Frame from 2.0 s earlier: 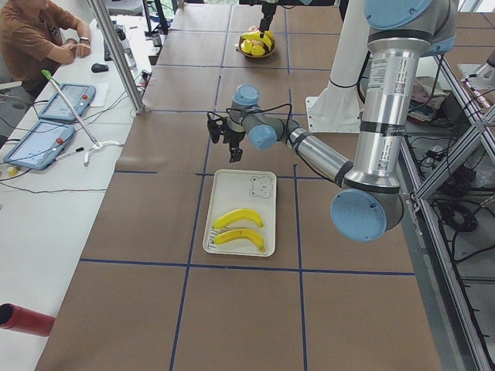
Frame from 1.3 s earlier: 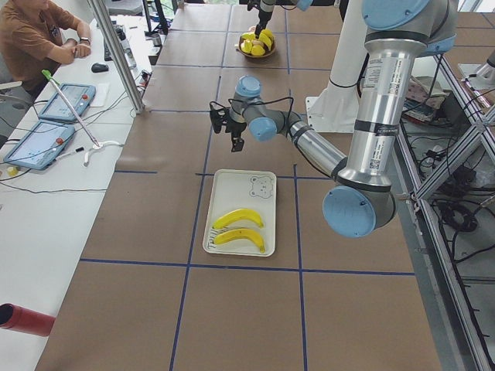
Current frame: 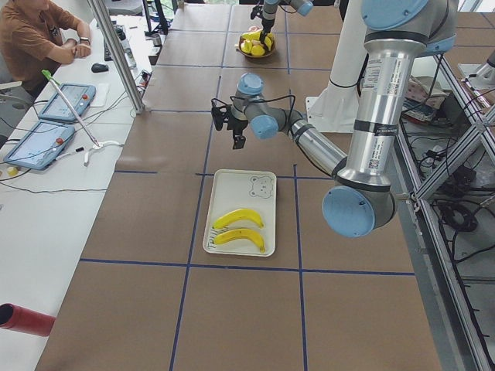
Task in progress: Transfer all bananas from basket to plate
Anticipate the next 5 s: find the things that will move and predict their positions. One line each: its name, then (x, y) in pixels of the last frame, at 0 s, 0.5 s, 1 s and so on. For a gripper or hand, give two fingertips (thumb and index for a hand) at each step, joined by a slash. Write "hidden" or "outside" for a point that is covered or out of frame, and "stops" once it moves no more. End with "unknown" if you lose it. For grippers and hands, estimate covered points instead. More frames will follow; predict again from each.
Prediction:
yellow banana: (258, 38) (255, 31) (253, 25) (247, 29) (243, 43) (251, 53) (259, 63) (265, 70) stops
human hand on the left: (85, 46)/(90, 50) (85, 46)/(90, 50) (85, 46)/(90, 50) (85, 45)/(90, 50) (86, 42)/(91, 46) (88, 35)/(94, 37) (90, 27)/(96, 27) (92, 21)/(99, 20) (94, 22)/(100, 22) (94, 23)/(100, 25) (95, 25)/(100, 29)
robot's left gripper: (235, 148)/(229, 130) (235, 148)/(230, 130) (235, 146)/(230, 128) (237, 139)/(232, 121) (240, 117)/(237, 98) (246, 92)/(243, 73) (257, 81)/(253, 61) (260, 76)/(257, 56) (261, 76)/(258, 57) (261, 74)/(259, 60) (261, 72)/(260, 64)
robot's right gripper: (263, 44)/(268, 33) (264, 42)/(267, 37) (262, 33)/(265, 29) (251, 30)/(254, 26) (251, 53)/(252, 50) (267, 67)/(267, 65) (273, 71)/(272, 69) stops

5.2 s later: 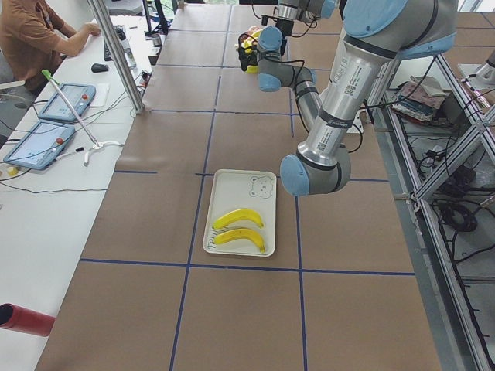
yellow banana: (265, 71) (257, 88) (251, 117) (246, 155) (243, 183) (242, 193) (241, 204) stops
robot's left gripper: (260, 72)/(259, 65) (251, 89)/(248, 81) (241, 127)/(239, 121) (237, 166)/(235, 160) (235, 189)/(233, 184) (236, 200)/(233, 194) (235, 198)/(229, 184) (236, 168)/(231, 152) (237, 141)/(232, 127) (241, 132)/(235, 118) (241, 130)/(235, 116)
robot's right gripper: (277, 67)/(275, 64) (279, 59)/(277, 57) (276, 58)/(274, 54) (270, 60)/(270, 54) (270, 61)/(270, 55) (270, 61)/(270, 55) (268, 60)/(268, 53) (266, 50)/(266, 42) (263, 37)/(262, 28) (258, 29)/(256, 23) (263, 26)/(261, 21)

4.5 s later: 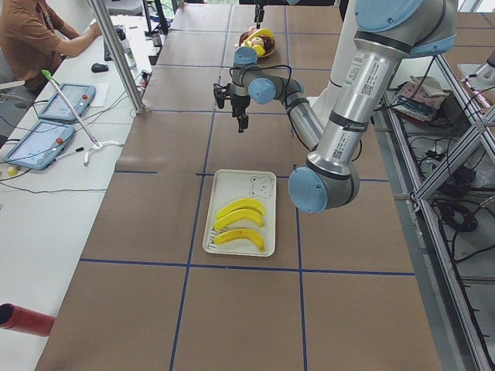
curved yellow banana: (261, 34) (261, 34) (261, 34) (259, 33) (257, 32) (254, 30) (244, 26) (233, 23) (230, 37) (231, 50) (236, 61)
robot's left gripper: (241, 132)/(235, 118) (241, 130)/(235, 116) (241, 130)/(235, 115) (241, 130)/(235, 116) (241, 130)/(235, 116) (241, 130)/(235, 116) (241, 131)/(235, 116) (241, 126)/(235, 111) (240, 110)/(235, 93) (237, 94)/(231, 75) (237, 88)/(231, 69)
robot's right gripper: (258, 29)/(256, 23) (263, 26)/(261, 21) (265, 30)/(264, 24) (267, 34)/(265, 28) (266, 35)/(265, 32) (264, 29)/(264, 27) (258, 20)/(257, 18) (242, 24)/(242, 22) (239, 40)/(239, 39) (249, 61)/(248, 61) (259, 74)/(258, 74)

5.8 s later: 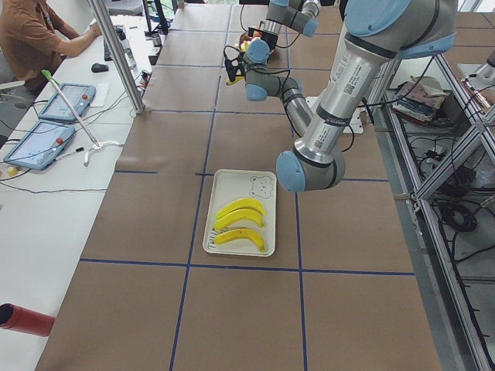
curved yellow banana: (244, 78) (245, 79) (246, 81) (245, 84) (244, 89) (244, 120) (245, 151) (244, 172) (243, 179) stops
robot's left gripper: (247, 85)/(241, 66) (248, 85)/(243, 68) (246, 82)/(244, 75) (245, 82)/(243, 76) (242, 90)/(240, 83) (238, 122)/(237, 116) (240, 156)/(238, 151) (241, 177)/(240, 172) (237, 183)/(234, 173) (229, 181)/(226, 165) (221, 189)/(223, 169)
robot's right gripper: (259, 78)/(258, 77) (260, 79)/(259, 78) (261, 79)/(260, 78) (263, 76)/(261, 75) (264, 71)/(262, 68) (263, 68)/(262, 65) (262, 68)/(261, 65) (260, 67)/(259, 63) (257, 61)/(257, 57) (250, 47)/(248, 40) (240, 23)/(237, 16)

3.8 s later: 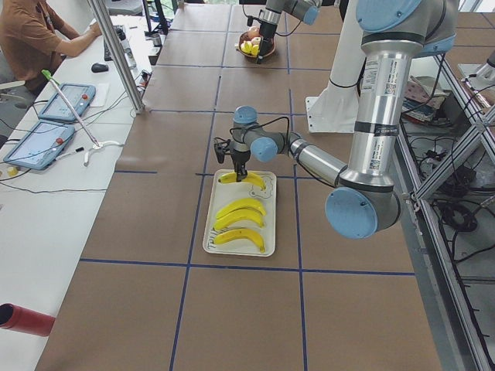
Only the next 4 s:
robot's left gripper: (239, 181)/(237, 175) (233, 183)/(229, 168) (223, 181)/(223, 163) (220, 210)/(224, 187) (232, 251)/(235, 224) (241, 267)/(242, 239) stops
robot's right gripper: (259, 64)/(258, 60) (253, 54)/(253, 48) (244, 31)/(241, 24) (237, 13)/(234, 7) (240, 4)/outside (244, 6)/(241, 0) (246, 4)/outside outside outside

